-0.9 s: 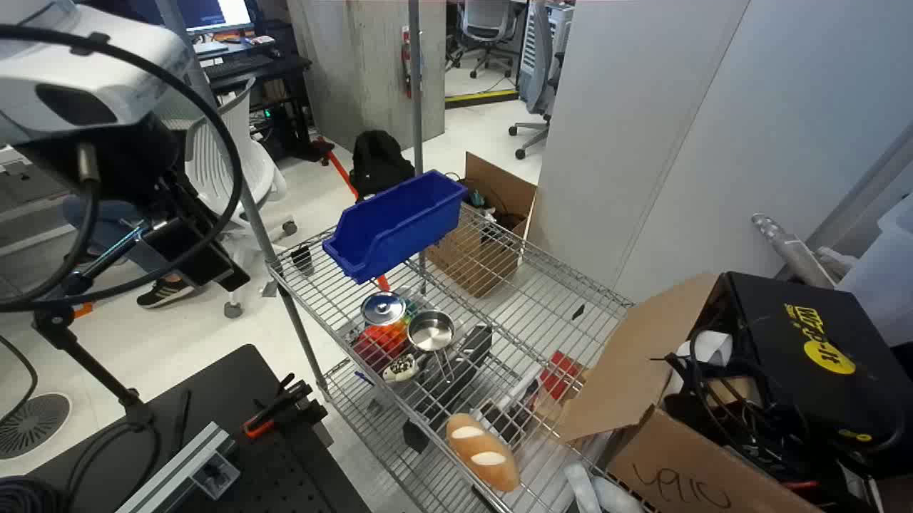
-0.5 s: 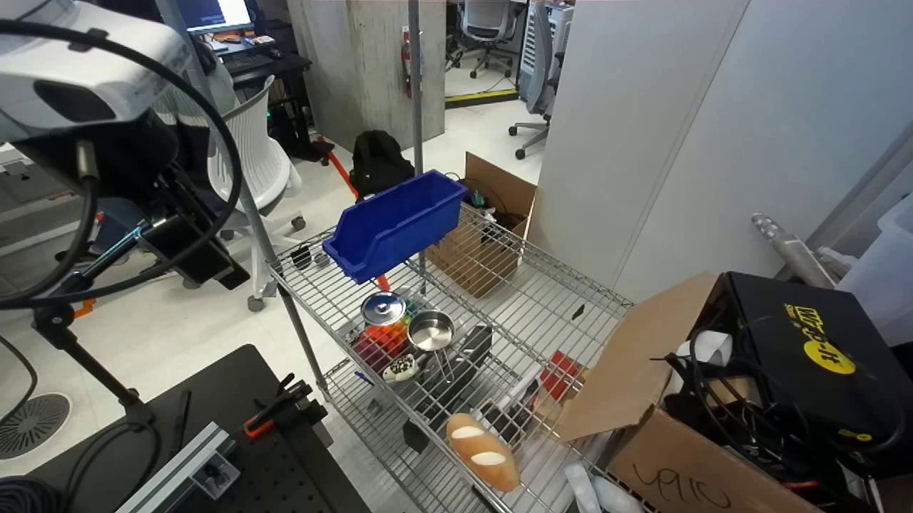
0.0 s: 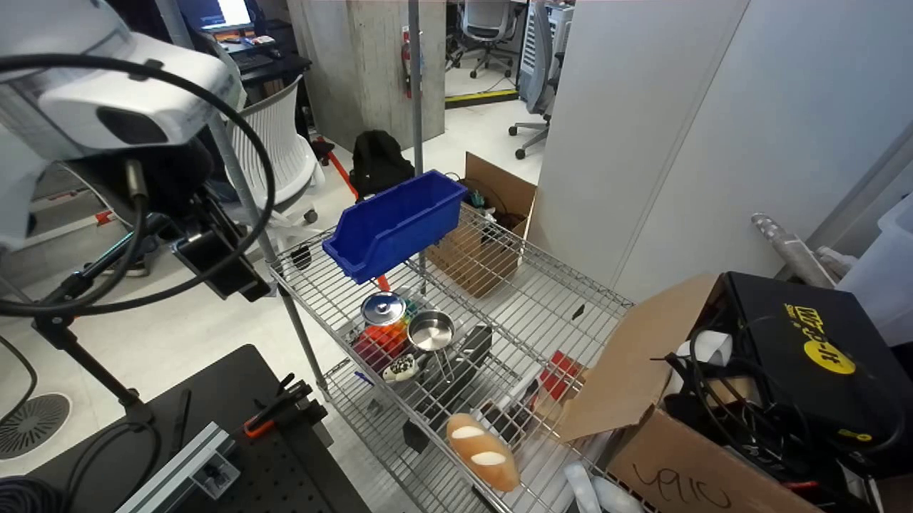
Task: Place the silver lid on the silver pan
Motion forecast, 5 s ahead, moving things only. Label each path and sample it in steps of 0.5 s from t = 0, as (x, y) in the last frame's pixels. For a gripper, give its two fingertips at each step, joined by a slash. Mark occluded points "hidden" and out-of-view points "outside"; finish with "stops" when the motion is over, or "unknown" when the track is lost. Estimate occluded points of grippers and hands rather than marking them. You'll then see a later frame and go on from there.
silver lid: (382, 308) (382, 308) (382, 308) (382, 308) (382, 308) (382, 308) (382, 308) (382, 307) (384, 304) (394, 299) (415, 292)
gripper: (260, 292)/(235, 241) (342, 299)/(319, 255) (391, 317)/(376, 279) (396, 328)/(385, 294) (394, 318)/(384, 288) (396, 317)/(386, 289) (392, 318)/(384, 294) (389, 308)/(386, 299) (389, 306)/(387, 300) (396, 293)/(393, 287) (423, 291)/(421, 284)

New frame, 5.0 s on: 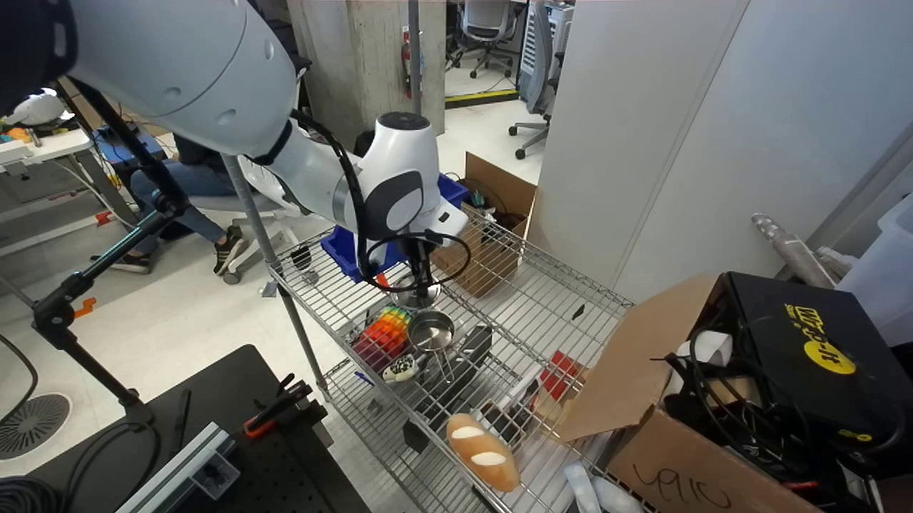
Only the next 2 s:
silver lid: (415, 292) (424, 310) (433, 328) stops
gripper: (423, 291)/(421, 284) (444, 314)/(443, 307) (443, 331)/(442, 324) (444, 333)/(443, 326) (437, 331)/(435, 324)

